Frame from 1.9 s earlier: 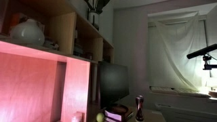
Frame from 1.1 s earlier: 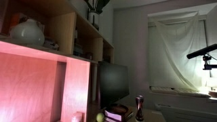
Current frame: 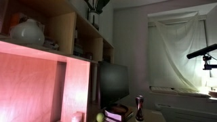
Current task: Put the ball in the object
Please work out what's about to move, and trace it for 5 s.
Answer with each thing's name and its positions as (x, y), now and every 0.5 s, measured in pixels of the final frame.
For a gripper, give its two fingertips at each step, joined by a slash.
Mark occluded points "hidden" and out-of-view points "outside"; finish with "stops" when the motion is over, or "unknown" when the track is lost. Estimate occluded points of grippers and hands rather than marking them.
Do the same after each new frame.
gripper: outside outside outside (210, 29)/outside (192, 43)/(214, 39) (183, 54)/(202, 54) (182, 56)/(199, 56) (183, 67)/(201, 69) (179, 94)/(194, 98) (165, 107)/(175, 114) (165, 116)/outside

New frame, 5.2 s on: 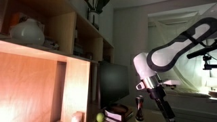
gripper: (167, 119)/outside outside outside outside outside outside outside outside outside outside outside

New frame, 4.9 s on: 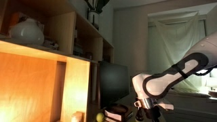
yellow-green tennis ball: hidden hidden (160, 116) (162, 116) (163, 116) (157, 105) (156, 97) (153, 91) (149, 87) stops
gripper: outside outside (155, 115)/(157, 120) (160, 114)/(163, 119) (161, 114)/(164, 119) (155, 105)/(157, 109) (155, 96)/(156, 100) (152, 90)/(152, 93) (149, 86)/(149, 89) stops

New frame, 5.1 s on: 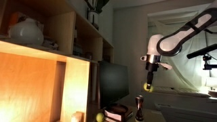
yellow-green tennis ball: (149, 87) (144, 86) (142, 88) (142, 89) (142, 89) (142, 90) (142, 92) (142, 93) (142, 93) (141, 93) (140, 93)
gripper: (148, 86)/(148, 89) (144, 85)/(143, 88) (142, 87)/(141, 89) (143, 87)/(141, 90) (143, 88)/(141, 90) (143, 88)/(140, 91) (143, 90)/(141, 93) (144, 92)/(141, 95) (143, 91)/(140, 94) (140, 91)/(137, 94) (140, 92)/(137, 94)

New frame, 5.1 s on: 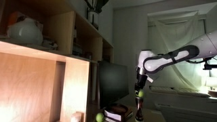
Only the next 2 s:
yellow-green tennis ball: (140, 93) (140, 94) (140, 98) stops

